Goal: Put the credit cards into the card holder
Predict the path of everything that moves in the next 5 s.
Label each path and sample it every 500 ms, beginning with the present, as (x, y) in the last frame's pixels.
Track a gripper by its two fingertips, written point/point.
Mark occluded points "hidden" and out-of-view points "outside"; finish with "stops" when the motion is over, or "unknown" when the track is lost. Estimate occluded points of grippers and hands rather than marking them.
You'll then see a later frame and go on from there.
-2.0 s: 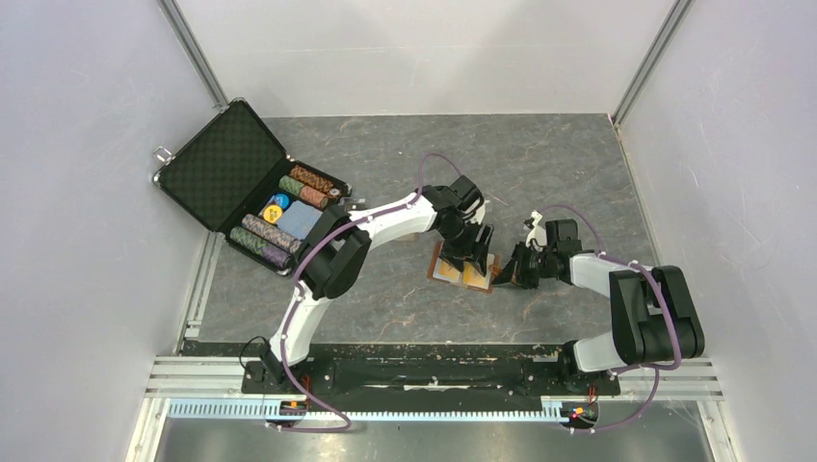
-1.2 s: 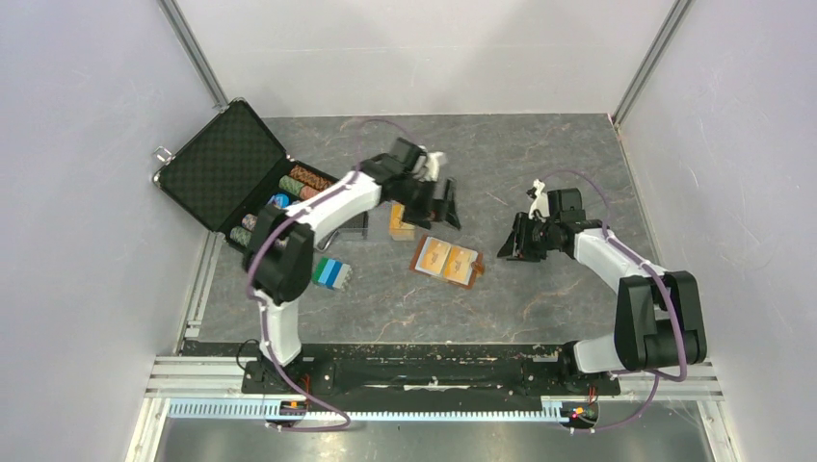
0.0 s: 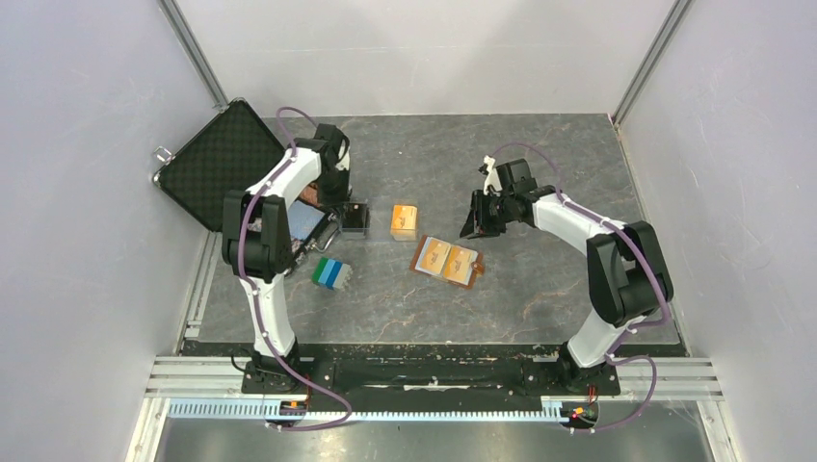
brown leather card holder: (447, 262) (456, 268) (461, 276) stops
black credit card: (355, 217) (373, 218) (394, 222) (393, 223) (392, 222) (391, 222) (391, 221) (391, 218) (398, 204) (437, 204) (477, 228)
clear box of black cards: (355, 221) (373, 222) (394, 227) (393, 228) (392, 228) (391, 228) (391, 228) (391, 228) (369, 224) (358, 222) (357, 222)
clear box of orange cards: (403, 222) (421, 223) (443, 226) (442, 226) (441, 225) (441, 225) (440, 225) (440, 225) (417, 217) (406, 213) (405, 212)
robot's left gripper: (344, 216)/(345, 216) (364, 218)/(364, 218) (381, 226)/(387, 225) (381, 229)/(382, 228) (380, 229)/(381, 229) (379, 229)/(380, 228) (379, 229)/(380, 228) (379, 229)/(380, 228) (363, 225)/(364, 225) (344, 210)/(355, 207) (421, 237)/(432, 240)
robot's right gripper: (461, 235)/(467, 236) (429, 215)/(434, 215) (406, 224)/(417, 225) (395, 219)/(401, 220) (399, 219)/(399, 219) (401, 217)/(401, 217) (389, 215)/(390, 215) (388, 225)/(388, 225) (393, 213)/(393, 213) (425, 206)/(425, 206) (479, 240)/(479, 240)

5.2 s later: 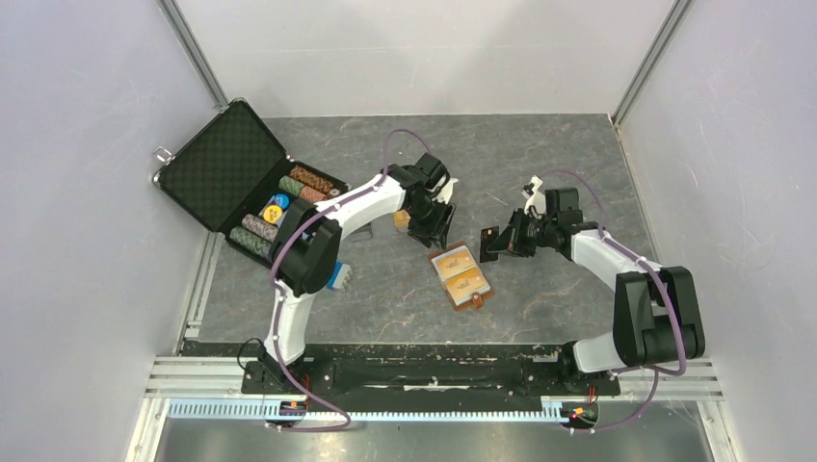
brown leather card holder: (461, 276) (461, 276) (475, 287) (481, 290) (482, 290) (485, 291) (485, 289) (479, 278) (470, 273) stops
black credit card: (490, 244) (497, 248) (497, 256) (495, 270) (492, 278) (492, 277) (492, 267) (492, 240) (495, 243) (489, 248) (482, 255)
robot's left gripper: (432, 246)/(445, 250) (436, 252)/(449, 255) (443, 284)/(452, 286) (443, 285)/(459, 288) (460, 276)/(470, 277) (458, 276)/(471, 276) (469, 273)/(469, 273) (461, 264)/(461, 264) (459, 251)/(462, 251) (465, 261)/(477, 261) (442, 255)/(455, 253)
robot's right gripper: (488, 249)/(488, 249) (496, 253)/(496, 253) (497, 257)/(497, 257) (494, 279)/(494, 279) (491, 286)/(491, 286) (491, 286)/(491, 286) (490, 270)/(490, 270) (491, 246)/(491, 246) (495, 251)/(495, 251) (499, 235)/(499, 235) (477, 263)/(477, 263)

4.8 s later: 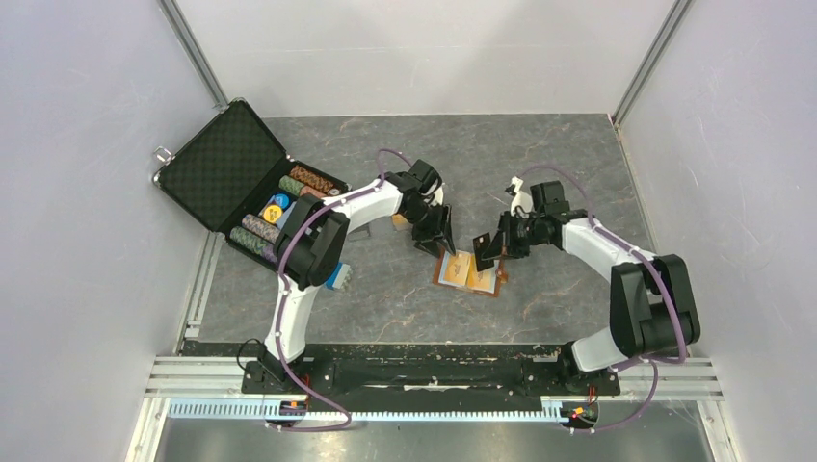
black credit card: (484, 251) (478, 264) (477, 265) (477, 265) (477, 261) (482, 238) (493, 223) (486, 234) (470, 259) (470, 267) (466, 267)
robot's left gripper: (441, 256)/(455, 254) (445, 253)/(455, 251) (450, 255)/(460, 254) (445, 257)/(458, 256) (460, 261)/(460, 261) (456, 257)/(465, 255) (480, 266)/(492, 264) (450, 253)/(461, 249) (428, 268)/(430, 268) (430, 276)/(430, 276) (430, 276)/(430, 276)
robot's right gripper: (483, 256)/(483, 256) (477, 269)/(477, 269) (478, 271)/(478, 271) (478, 271)/(478, 271) (477, 268)/(477, 268) (481, 233)/(481, 233) (495, 228)/(495, 228) (483, 242)/(483, 242) (470, 265)/(470, 265) (469, 274)/(469, 274) (465, 273)/(465, 273)

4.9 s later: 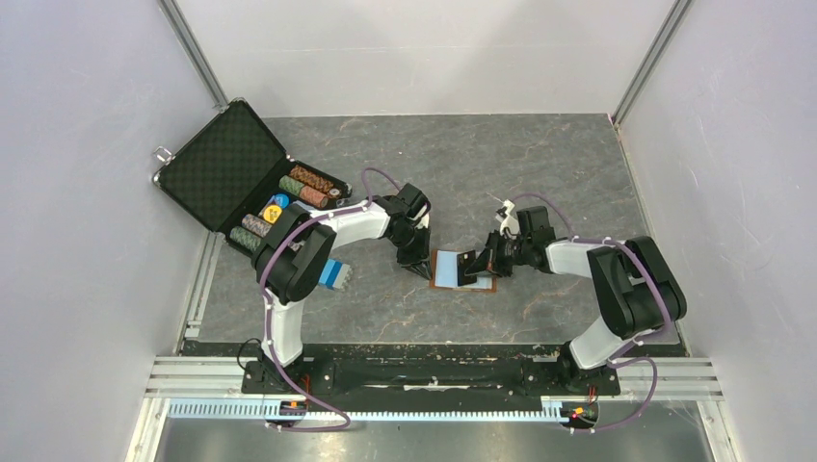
brown leather card holder: (463, 271) (463, 271) (463, 269) (470, 267) (473, 268) (474, 268) (475, 268) (482, 271) (480, 273) (477, 278) (475, 278)
robot's left gripper: (430, 276)/(430, 276) (431, 277)/(431, 277) (430, 278)/(430, 278) (432, 277)/(432, 277) (438, 271)/(438, 271) (440, 269)/(440, 269) (440, 269)/(440, 269) (443, 269)/(443, 269) (444, 270)/(444, 270) (444, 268)/(444, 268) (451, 252)/(455, 252)
robot's right gripper: (466, 273)/(466, 273) (463, 272)/(463, 272) (456, 272)/(457, 272) (459, 266)/(469, 268) (463, 268)/(472, 268) (454, 270)/(460, 271) (452, 271)/(462, 272) (457, 274)/(476, 273) (469, 274)/(474, 274) (457, 280)/(467, 280) (450, 279)/(465, 279)

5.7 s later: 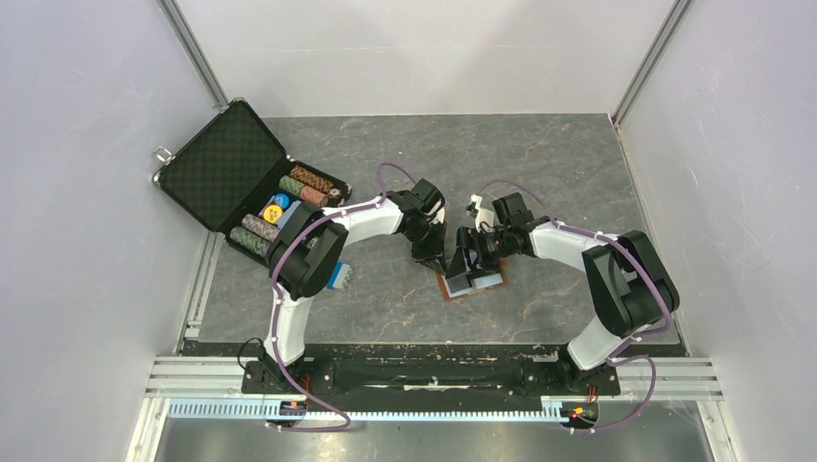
robot's left gripper: (446, 273)/(446, 273) (444, 273)/(444, 273) (438, 267)/(451, 266) (420, 274)/(436, 272) (424, 276)/(436, 274) (433, 272)/(438, 271) (442, 271)/(448, 269) (447, 273)/(457, 271) (438, 272)/(451, 270) (444, 271)/(453, 270) (452, 272)/(452, 272)
robot's right gripper: (447, 276)/(465, 277) (453, 274)/(472, 273) (465, 252)/(479, 253) (477, 266)/(488, 267) (478, 280)/(485, 281) (485, 293)/(486, 293) stops

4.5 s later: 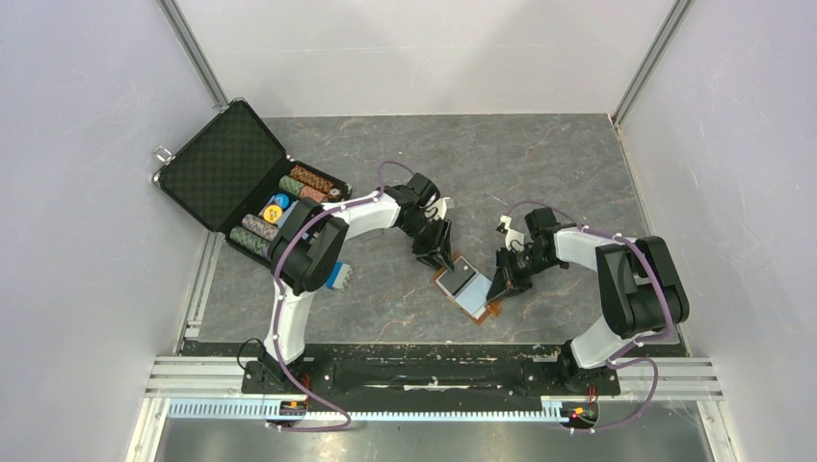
brown leather card holder: (467, 287) (463, 281) (458, 276) (454, 272) (454, 272) (455, 272) (456, 274) (460, 276) (465, 278) stops
black credit card: (457, 274) (452, 270) (447, 266) (443, 263) (443, 263) (443, 264) (442, 266) (445, 269) (452, 271) hidden hidden
robot's left gripper: (446, 271)/(453, 270) (451, 271)/(451, 271) (440, 259)/(440, 259) (440, 260)/(440, 260) (440, 260)/(440, 260) (437, 257)/(437, 257) (426, 254)/(430, 254) (444, 265)/(453, 265) (457, 260)/(469, 261) (462, 265)/(475, 266) (465, 270)/(487, 270)
robot's right gripper: (487, 298)/(488, 298) (484, 292)/(488, 292) (477, 290)/(484, 291) (478, 271)/(488, 271) (471, 285)/(478, 285) (471, 292)/(475, 292) (474, 296)/(477, 296) (474, 297)/(478, 297) (475, 296)/(479, 296) (485, 279)/(490, 279) (489, 268)/(494, 268)

